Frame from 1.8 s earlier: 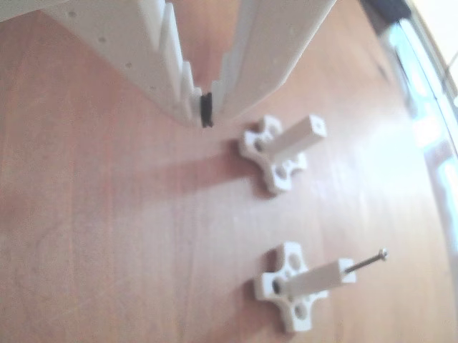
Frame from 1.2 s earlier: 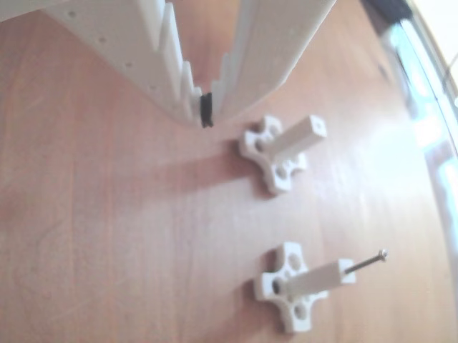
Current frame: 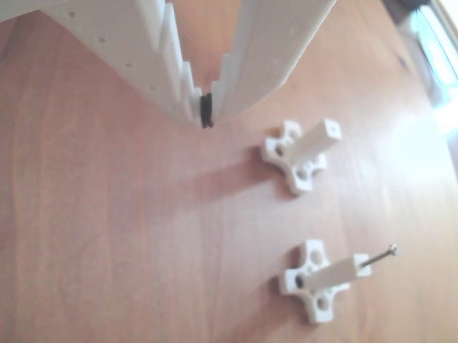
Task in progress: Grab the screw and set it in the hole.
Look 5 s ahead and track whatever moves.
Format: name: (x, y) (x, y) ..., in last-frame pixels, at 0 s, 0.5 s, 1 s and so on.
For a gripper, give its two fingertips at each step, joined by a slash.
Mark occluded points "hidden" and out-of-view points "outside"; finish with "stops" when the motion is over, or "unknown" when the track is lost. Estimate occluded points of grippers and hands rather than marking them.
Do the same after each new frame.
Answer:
silver screw: (379, 257) (337, 256) (294, 240) (289, 204) (275, 176) (267, 166) (258, 161) (242, 155) (235, 148) (232, 139) (230, 131)
white gripper: (204, 124)/(210, 124) (204, 124)/(210, 124) (204, 127)/(212, 127) (204, 126)/(225, 126) (205, 126)/(248, 127) (205, 126)/(272, 128) (205, 126)/(284, 128) (205, 126)/(289, 128) stops

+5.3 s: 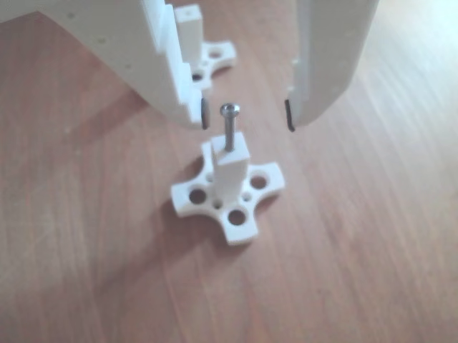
silver screw: (230, 127) (229, 124) (229, 121) (227, 118) (220, 119) (216, 119) (214, 119) (213, 119) stops
white gripper: (205, 125)/(291, 127) (205, 125)/(291, 127) (205, 125)/(291, 127) (205, 125)/(290, 127) (205, 126)/(287, 128) (205, 126)/(271, 128) (205, 125)/(248, 127) (205, 125)/(224, 126) (205, 126)/(219, 126) stops

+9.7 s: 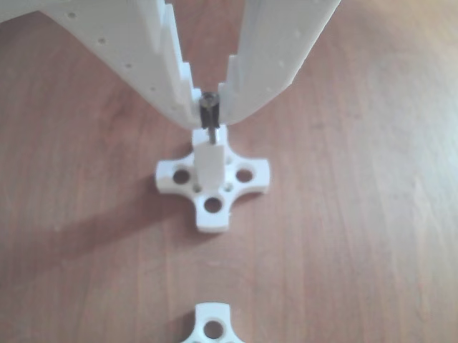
silver screw: (211, 118) (211, 118) (211, 118) (211, 118) (211, 118) (211, 119) (211, 118) (211, 118) (211, 118) (212, 118) (228, 116)
white gripper: (205, 124)/(218, 124) (205, 124)/(218, 124) (205, 125)/(218, 125) (205, 125)/(218, 125) (205, 125)/(218, 125) (205, 126)/(218, 126) (205, 125)/(218, 125) (205, 125)/(218, 125) (205, 125)/(218, 125) (205, 124)/(219, 124) (205, 124)/(249, 125)

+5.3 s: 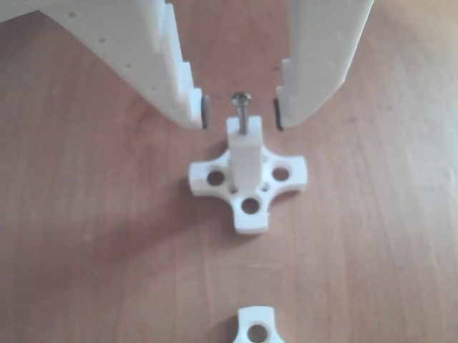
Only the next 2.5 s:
silver screw: (243, 114) (246, 118) (249, 121) (356, 108) (419, 81) (326, 125)
white gripper: (205, 124)/(279, 126) (205, 124)/(245, 125) (204, 124)/(210, 124) stops

